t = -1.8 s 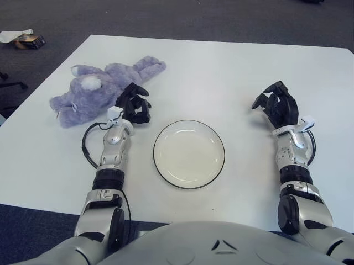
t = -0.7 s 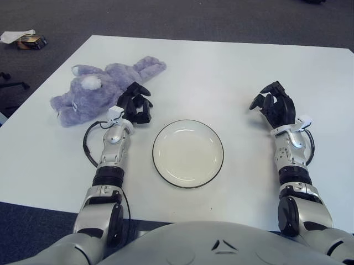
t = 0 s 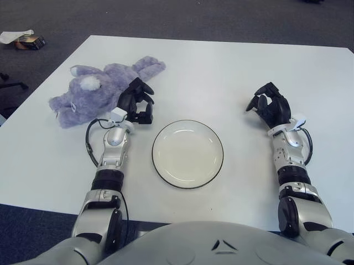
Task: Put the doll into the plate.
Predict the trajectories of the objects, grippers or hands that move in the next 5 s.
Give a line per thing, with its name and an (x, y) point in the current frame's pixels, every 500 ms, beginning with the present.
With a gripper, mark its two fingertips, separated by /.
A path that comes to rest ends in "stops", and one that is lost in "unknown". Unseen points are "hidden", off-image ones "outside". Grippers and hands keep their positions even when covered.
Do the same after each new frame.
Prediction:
purple plush bunny: (104, 90) (97, 92) (98, 92) (99, 91) (99, 91) (98, 92) (98, 91) (98, 89) (97, 89) (101, 89) (104, 88)
left gripper: (150, 103)/(154, 93) (148, 113)/(152, 98) (138, 118)/(137, 97) (128, 119)/(121, 93) (112, 107)/(98, 77) (98, 102)/(84, 71) (94, 101)/(81, 67) (94, 98)/(79, 63) (95, 100)/(80, 59) (99, 108)/(90, 66) (100, 110)/(94, 69)

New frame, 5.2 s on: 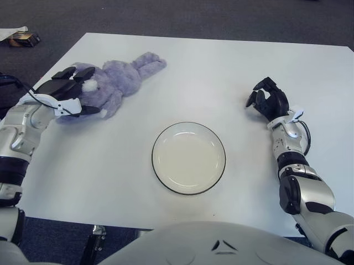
purple plush bunny: (105, 87) (105, 84) (105, 83) (109, 82) (117, 81) (139, 78) (159, 76) (179, 78) (188, 80) (197, 83) (204, 84)
left gripper: (100, 110)/(95, 68) (100, 108)/(95, 64) (99, 104)/(92, 67) (102, 101)/(98, 68) (110, 100)/(109, 68) (132, 96)/(135, 65) (146, 94)/(153, 64) (161, 96)/(172, 68) (167, 97)/(179, 71) (172, 98)/(187, 74) (177, 99)/(193, 77)
right gripper: (246, 107)/(253, 90) (247, 107)/(253, 90) (246, 106)/(254, 90) (247, 106)/(255, 89) (247, 106)/(255, 89) (246, 105)/(254, 88) (240, 103)/(246, 86) (232, 98)/(236, 80) (230, 86)/(235, 72) (228, 74)/(233, 63) (226, 66)/(231, 56)

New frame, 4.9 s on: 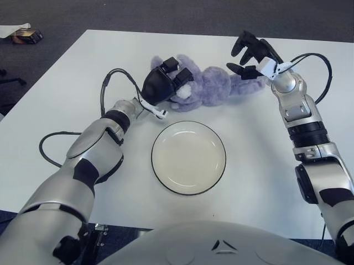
purple plush bunny: (204, 84) (204, 84) (205, 84) (206, 84) (207, 83) (208, 84) (210, 86) (211, 87) (214, 90) (217, 93) (218, 93)
left gripper: (176, 99)/(192, 77) (177, 99)/(194, 77) (178, 99)/(195, 77) (179, 98)/(197, 76) (181, 98)/(199, 76) (182, 97)/(200, 73) (182, 97)/(200, 73) (182, 97)/(201, 73) (183, 97)/(202, 73) (185, 96)/(204, 73) (186, 95)/(206, 72)
right gripper: (227, 65)/(232, 56) (224, 71)/(225, 57) (222, 77)/(218, 59) (218, 82)/(216, 62) (214, 88)/(216, 66) (212, 88)/(216, 67) (216, 88)/(217, 69) (217, 89)/(218, 70) (218, 92)/(218, 72) (220, 95)/(219, 75) (222, 95)/(220, 76)

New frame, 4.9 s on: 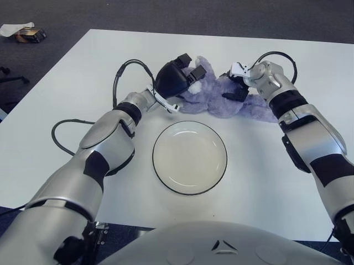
purple plush bunny: (218, 93) (219, 92) (220, 90) (223, 86) (226, 81) (230, 76) (233, 71) (235, 68) (236, 72) stops
left gripper: (186, 96)/(206, 72) (186, 95)/(206, 71) (187, 93)/(206, 69) (188, 90)/(203, 59) (188, 80)/(195, 49) (188, 70)/(187, 39) (187, 61)/(179, 30) (182, 52)/(173, 28) (179, 62)/(173, 44) (182, 81)/(176, 53) (185, 87)/(179, 50)
right gripper: (222, 96)/(220, 76) (223, 94)/(220, 75) (224, 92)/(221, 73) (225, 90)/(225, 69) (229, 88)/(230, 66) (233, 85)/(236, 62) (236, 83)/(240, 59) (237, 83)/(242, 57) (236, 87)/(239, 62) (239, 88)/(236, 66) (244, 88)/(234, 69)

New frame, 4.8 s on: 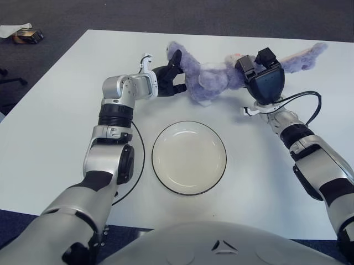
purple plush bunny: (237, 72) (235, 74) (233, 76) (231, 78) (231, 80) (231, 81) (232, 82) (231, 84) stops
left gripper: (186, 87)/(179, 50) (184, 87)/(178, 51) (182, 86)/(178, 51) (180, 79)/(175, 54) (178, 63)/(169, 61) (176, 64)/(165, 61) (177, 63)/(165, 56) (178, 63)/(167, 54) (177, 64)/(171, 53) (177, 64)/(175, 55) (177, 65)/(177, 56)
right gripper: (245, 87)/(236, 67) (243, 89)/(232, 71) (240, 91)/(228, 76) (239, 94)/(225, 81) (237, 99)/(223, 87) (237, 101)/(222, 90) (237, 102)/(223, 91) (236, 105)/(227, 89) (235, 105)/(234, 83) (240, 101)/(239, 77) (243, 101)/(242, 78)

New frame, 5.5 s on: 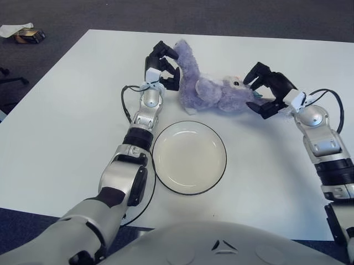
right gripper: (246, 103)/(243, 83) (247, 103)/(246, 93) (247, 98)/(246, 89) (244, 83)/(243, 70) (247, 70)/(244, 58) (242, 76)/(240, 64) (238, 93)/(238, 78) (234, 94)/(235, 79) (230, 94)/(233, 79) (226, 92)/(232, 78) (225, 89)/(231, 77)

